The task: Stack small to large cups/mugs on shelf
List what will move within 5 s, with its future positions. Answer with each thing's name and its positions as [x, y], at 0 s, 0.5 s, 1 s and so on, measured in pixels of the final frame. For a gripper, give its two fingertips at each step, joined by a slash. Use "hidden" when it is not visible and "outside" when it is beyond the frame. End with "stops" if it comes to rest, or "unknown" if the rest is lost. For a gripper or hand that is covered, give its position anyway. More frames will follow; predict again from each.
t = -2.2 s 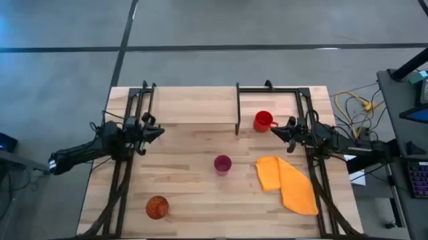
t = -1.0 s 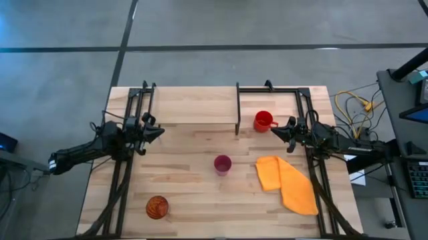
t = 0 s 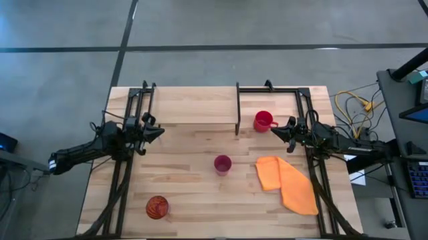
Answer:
robot's left gripper: [166, 131]/[166, 131] [166, 131]/[166, 131] [166, 134]/[166, 134] [166, 133]/[166, 133] [161, 116]/[161, 116] [158, 86]/[158, 86] [160, 77]/[160, 77] [175, 94]/[175, 94] [161, 150]/[161, 150] [157, 172]/[157, 172] [165, 172]/[165, 172]
robot's right gripper: [271, 129]/[271, 129] [271, 129]/[271, 129] [271, 129]/[271, 129] [272, 127]/[272, 127] [289, 112]/[289, 112] [281, 93]/[281, 93] [263, 79]/[263, 79] [253, 74]/[253, 74] [257, 74]/[257, 74] [252, 79]/[252, 79] [254, 76]/[254, 76]

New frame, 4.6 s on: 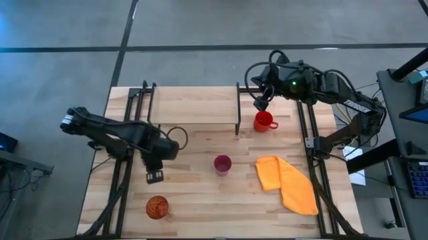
pink plastic cup: [223, 165] [223, 165] [223, 165] [223, 165] [223, 165] [223, 165] [222, 165] [221, 166] [212, 153] [194, 119] [180, 99]
robot's left gripper: [159, 171]/[159, 171] [166, 172]/[166, 172] [175, 171]/[175, 171] [185, 168]/[187, 172] [212, 157]/[214, 160] [214, 155]/[217, 158] [217, 155]/[219, 158] [217, 156]/[218, 157] [204, 151]/[204, 151] [185, 102]/[185, 102] [170, 87]/[170, 87]
robot's right gripper: [252, 79]/[252, 79] [255, 76]/[255, 76] [260, 79]/[260, 79] [278, 75]/[278, 75] [286, 78]/[286, 78] [285, 78]/[285, 78] [285, 78]/[285, 78] [285, 78]/[285, 78] [285, 78]/[285, 78] [283, 81]/[283, 81] [282, 83]/[282, 83]

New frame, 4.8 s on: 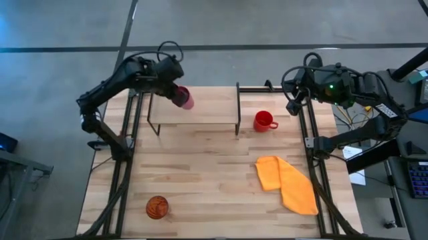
pink plastic cup: [184, 98] [174, 100] [163, 102] [161, 103] [161, 103] [159, 101] stops
robot's left gripper: [175, 90]/[175, 90] [164, 89]/[164, 89] [153, 96]/[153, 96] [154, 94]/[154, 94] [153, 92]/[155, 94] [151, 86]/[154, 88] [155, 82]/[158, 84] [163, 97]/[165, 99] [168, 150]/[170, 153] [158, 203]/[162, 204] [172, 210]/[176, 212]
robot's right gripper: [281, 83]/[281, 83] [282, 83]/[282, 83] [282, 83]/[282, 83] [282, 83]/[282, 83] [282, 82]/[282, 82] [282, 82]/[282, 82] [282, 82]/[282, 82] [278, 83]/[278, 83] [275, 84]/[275, 84] [275, 85]/[275, 85] [282, 93]/[282, 93]

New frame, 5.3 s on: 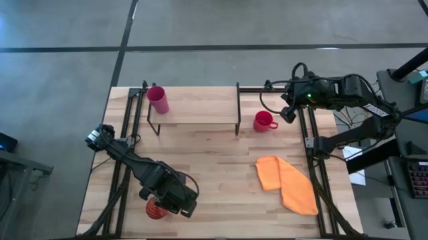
translucent orange cup: [157, 207] [157, 207] [157, 207] [158, 207] [158, 207] hidden hidden hidden [189, 101] stops
robot's left gripper: [171, 212]/[175, 213] [157, 217]/[162, 220] [163, 214]/[169, 217] [164, 211]/[169, 214] [171, 210]/[171, 210] [180, 178]/[180, 178] [192, 127]/[192, 127] [187, 112]/[187, 112] [185, 108]/[185, 108] stops
robot's right gripper: [281, 97]/[281, 96] [276, 103]/[277, 100] [273, 102]/[275, 99] [271, 101]/[273, 98] [270, 100]/[272, 97] [266, 97]/[268, 95] stops

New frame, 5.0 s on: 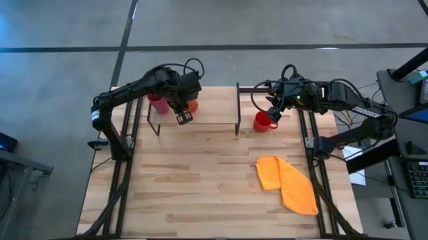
red mug: [265, 121] [265, 121] [265, 121] [265, 121] [265, 121] [265, 121] [265, 121] [265, 121] [267, 121] [266, 99] [248, 86]
robot's left gripper: [184, 108]/[184, 108] [183, 105]/[184, 107] [186, 99]/[188, 102] [199, 91]/[201, 94] [207, 82]/[209, 86] stops
robot's right gripper: [266, 97]/[268, 94] [266, 97]/[268, 94] [266, 97]/[268, 94] [271, 108]/[274, 105] [261, 118]/[263, 116] [261, 124]/[262, 122] [260, 128]/[261, 126] [259, 125]/[261, 123] [260, 126]/[260, 125] [264, 103]/[264, 103] [248, 87]/[248, 87]

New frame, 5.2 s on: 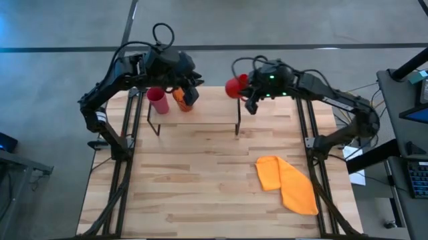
red mug: [237, 87] [226, 95] [224, 98] [222, 100] [221, 100] [220, 100] stops
robot's left gripper: [201, 76]/[203, 79] [184, 75]/[186, 78] [184, 80]/[187, 83] stops
robot's right gripper: [238, 92]/[238, 92] [226, 99]/[226, 99] [219, 100]/[219, 100] [219, 104]/[219, 104] [214, 103]/[215, 101] [213, 103]/[213, 102] [214, 97]/[215, 95] [214, 95]/[214, 95] [213, 98]/[213, 98] [210, 98]/[210, 98] [220, 91]/[220, 91]

